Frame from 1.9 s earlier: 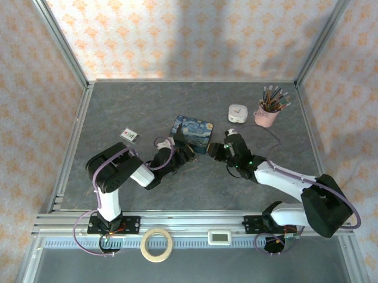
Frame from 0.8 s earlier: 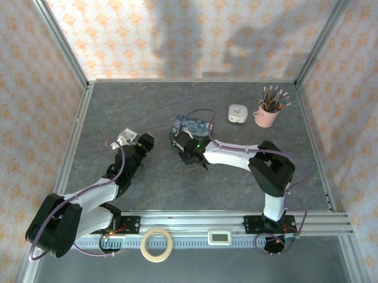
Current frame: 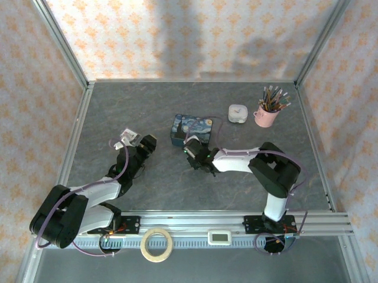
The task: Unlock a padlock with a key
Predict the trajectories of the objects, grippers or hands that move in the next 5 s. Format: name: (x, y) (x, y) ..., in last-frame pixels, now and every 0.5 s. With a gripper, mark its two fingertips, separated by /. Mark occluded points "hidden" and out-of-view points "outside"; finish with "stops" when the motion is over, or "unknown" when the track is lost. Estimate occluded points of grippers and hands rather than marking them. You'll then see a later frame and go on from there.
blue Starry Night tin box: (191, 131) (189, 129) (186, 125) (186, 125) (186, 123) (187, 123) (189, 126) (190, 128) (189, 127) (188, 126) (184, 123)
robot's left gripper: (151, 144)/(157, 137) (150, 143)/(157, 136) (155, 144)/(161, 138) (158, 145)/(164, 139) (154, 141)/(160, 135) (153, 141)/(159, 135) (151, 141)/(158, 135) (161, 133)/(169, 127) (171, 127)/(178, 124) stops
robot's right gripper: (192, 158)/(196, 155) (193, 154)/(193, 154) (186, 147)/(186, 147) (184, 152)/(188, 147) (176, 146)/(184, 139) (180, 146)/(186, 141) (188, 143)/(190, 142) (188, 153)/(189, 152) (188, 152)/(188, 151) (187, 150)/(187, 148) (187, 146)/(188, 145)

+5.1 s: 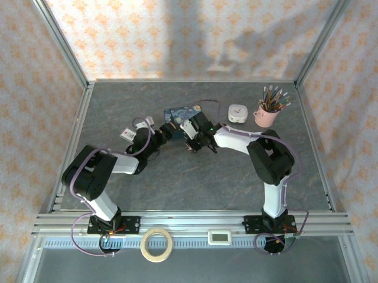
blue Starry Night tin box: (183, 122) (181, 124) (181, 124) (181, 125) (181, 125) (181, 125) (181, 125) (180, 126) (178, 127) (176, 128) (174, 128)
small black padlock: (186, 139) (182, 140) (181, 141) (180, 143) (180, 143) (180, 143) (179, 143) (176, 143) (172, 143) (168, 144) (166, 144)
silver keys on a ring: (189, 147) (183, 149) (183, 150) (182, 151) (183, 152) (184, 152) (184, 152) (181, 152) (179, 150) (176, 149) (174, 150)
robot's left gripper: (171, 130)/(177, 126) (168, 137)/(172, 134) (178, 143)/(181, 140) (184, 140)/(184, 139) (185, 139)/(185, 139) (184, 139)/(184, 139) (183, 138)/(183, 138) (180, 139)/(180, 139) (176, 139)/(176, 139) (171, 140)/(171, 140) (168, 141)/(168, 141)
robot's right gripper: (187, 144)/(187, 143) (181, 147)/(182, 146) (179, 149)/(180, 148) (178, 151)/(179, 150) (181, 152)/(186, 147) (195, 119)/(204, 117) (191, 124)/(200, 125) (192, 126)/(199, 128) (192, 127)/(199, 129) (191, 127)/(198, 129) (193, 128)/(201, 131)

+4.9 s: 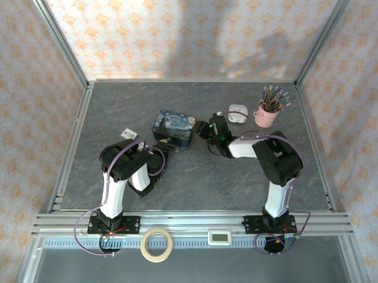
blue Starry Night tin box: (174, 128) (173, 128) (174, 129) (179, 129) (185, 127) stops
small black padlock: (167, 144) (166, 144) (165, 145) (165, 145) (167, 146) (180, 154) (188, 164) (194, 171) stops
silver keys on a ring: (174, 150) (174, 151) (172, 152) (171, 152) (175, 154) (184, 165) (188, 173) (190, 177) stops
robot's left gripper: (169, 141)/(169, 141) (168, 141)/(168, 141) (168, 142)/(168, 142) (167, 141)/(167, 141) (167, 144)/(167, 144) (184, 148)/(184, 148) (193, 166)/(193, 166) (192, 165)/(200, 164) (153, 130)/(170, 125) (104, 133)/(125, 125) (103, 134)/(125, 127)
robot's right gripper: (192, 127)/(198, 129) (183, 127)/(198, 129) (176, 128)/(192, 131) (184, 128)/(200, 134) (192, 122)/(209, 124) (211, 123)/(231, 123) (222, 122)/(242, 124) (233, 126)/(254, 128) (254, 127)/(275, 130) stops

